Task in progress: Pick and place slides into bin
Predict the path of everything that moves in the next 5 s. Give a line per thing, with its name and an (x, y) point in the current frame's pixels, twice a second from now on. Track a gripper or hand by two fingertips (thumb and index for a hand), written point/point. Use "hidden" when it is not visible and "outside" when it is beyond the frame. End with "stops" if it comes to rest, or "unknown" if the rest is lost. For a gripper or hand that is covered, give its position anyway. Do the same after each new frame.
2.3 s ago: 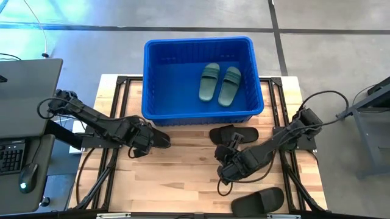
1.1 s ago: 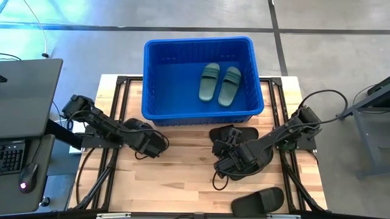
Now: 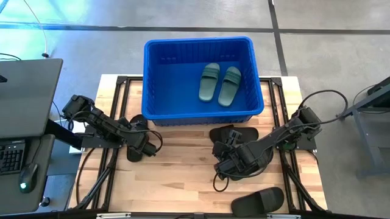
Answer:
black slide sandal: (137, 138) (140, 139) (146, 154) (157, 138) (168, 90) (169, 72) (169, 77) (171, 82) stops
robot's left gripper: (127, 129)/(130, 133) (136, 134)/(136, 134) (141, 145)/(141, 145) (158, 133)/(158, 133) (155, 73)/(155, 73) (164, 64)/(164, 64) (162, 71)/(163, 71) (169, 76)/(169, 79) (172, 69)/(172, 73) (184, 65)/(184, 69) (185, 69)/(185, 73)
robot's right gripper: (218, 150)/(220, 144) (218, 150)/(220, 144) (218, 150)/(220, 144) (218, 150)/(220, 144) (218, 151)/(220, 145) (218, 152)/(220, 146) (219, 157)/(222, 152) (220, 161)/(223, 155) (219, 159)/(222, 154) (227, 158)/(232, 156) (239, 150)/(246, 148)

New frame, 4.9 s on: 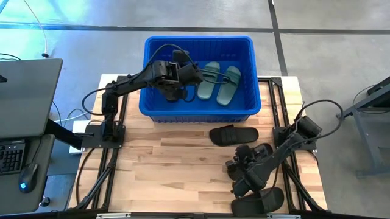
black slide sandal: (234, 135) (234, 135) (234, 135) (229, 136) (219, 138) (214, 134) (208, 113) (196, 90) (188, 88) (175, 93) (175, 100)
robot's left gripper: (185, 68)/(185, 72) (186, 69)/(186, 73) (187, 70)/(187, 74) (188, 70)/(187, 74) (186, 70)/(185, 74) (178, 64)/(178, 68) (181, 62)/(181, 67) (180, 59)/(180, 63) (173, 50)/(174, 55) (177, 54)/(178, 59) (174, 58)/(174, 63)
robot's right gripper: (238, 151)/(244, 148) (239, 141)/(247, 138) (230, 143)/(235, 140) (222, 143)/(226, 140) (214, 144)/(214, 143) (210, 143)/(210, 143) (203, 121)/(203, 121) (197, 89)/(197, 89) (185, 95)/(185, 95) (168, 103)/(168, 103) (170, 107)/(170, 105)

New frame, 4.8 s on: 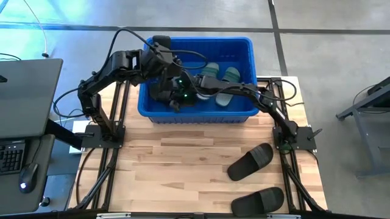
black slide sandal: (172, 95) (179, 108) stops
black slide sandal: (250, 162) (250, 162) (250, 162) (250, 162) (250, 162) (250, 162) (250, 162) (246, 160) (224, 155) (207, 137) (202, 78)
robot's left gripper: (176, 56)/(176, 61) (174, 58)/(174, 63) (177, 62)/(177, 66) (169, 52)/(170, 58) (167, 57)/(168, 62) (167, 57)/(168, 62) (168, 56)/(169, 61) (168, 56)/(169, 61) (168, 56)/(168, 62) (168, 56)/(169, 61) (169, 53)/(170, 58)
robot's right gripper: (166, 103)/(166, 103) (173, 110)/(175, 106) (183, 113)/(184, 108) (208, 124)/(210, 119) (226, 167)/(230, 162) (248, 172)/(253, 168) (255, 163)/(259, 160) (262, 159)/(264, 158) (240, 159)/(240, 159) (212, 125)/(212, 125) (206, 65)/(206, 65)

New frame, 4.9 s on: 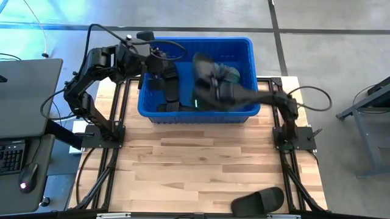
black slide sandal: (205, 79) (188, 72) (190, 77) (189, 79) (187, 82) stops
human hand: outside (204, 215)/(208, 209) (203, 211)/(207, 200) (202, 212)/(206, 202) outside outside outside (203, 217)/(205, 207) outside outside outside
robot's left gripper: (168, 54)/(169, 59) (168, 54)/(169, 59) (168, 55)/(168, 60) (166, 58)/(166, 63) (163, 60)/(164, 65) (164, 61)/(164, 66) (164, 62)/(164, 67) (165, 66)/(165, 71) (180, 111)/(178, 115) (199, 163)/(195, 166) (201, 158)/(199, 161)
robot's right gripper: (211, 74)/(211, 74) (190, 60)/(190, 60) (188, 68)/(189, 66) (186, 71)/(189, 64) (188, 72)/(190, 63) (183, 71)/(187, 62) (179, 80)/(182, 73) (184, 80)/(187, 73) (215, 110)/(218, 105) (227, 131)/(229, 127) (238, 159)/(239, 156)

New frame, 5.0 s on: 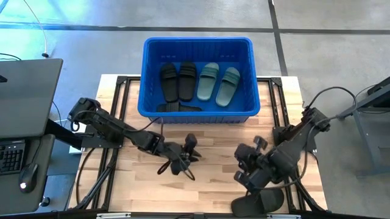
black slide sandal: (258, 202) (258, 202) (258, 202) (261, 202) (264, 202) (247, 184) (230, 165) (226, 140) (231, 109) (233, 92) (231, 95)
robot's left gripper: (201, 158)/(199, 161) (201, 154)/(199, 158) (201, 153)/(200, 156) (201, 153)/(199, 156) (201, 153)/(199, 156) (202, 139)/(201, 142) (209, 116)/(208, 120) (202, 87)/(202, 91) (196, 77)/(196, 82) stops
robot's right gripper: (238, 159)/(239, 156) (257, 195)/(264, 189) (261, 202)/(269, 198) (265, 204)/(274, 201) (277, 205)/(283, 204) (270, 197)/(271, 197) (242, 162)/(242, 162) (222, 105)/(222, 105) (239, 71)/(239, 71) (236, 84)/(236, 84) (229, 93)/(231, 90)

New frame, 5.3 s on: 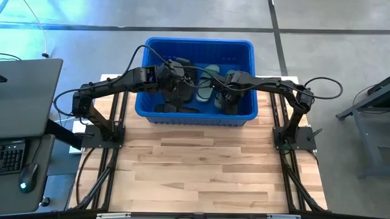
robot's left gripper: (194, 80)/(193, 84) (179, 81)/(178, 85) (156, 86)/(156, 90) (136, 103)/(135, 107) (128, 111)/(128, 115) (130, 115)/(129, 119) (128, 116)/(128, 120) (132, 115)/(132, 120) (132, 115)/(132, 119) (145, 120)/(144, 125) (149, 130)/(148, 134)
robot's right gripper: (229, 94)/(232, 88) (222, 96)/(227, 90) (219, 98)/(225, 91) (225, 115)/(230, 107) (226, 128)/(231, 122) (227, 136)/(231, 129) (239, 137)/(239, 130) (242, 136)/(242, 130) (248, 133)/(247, 125) stops

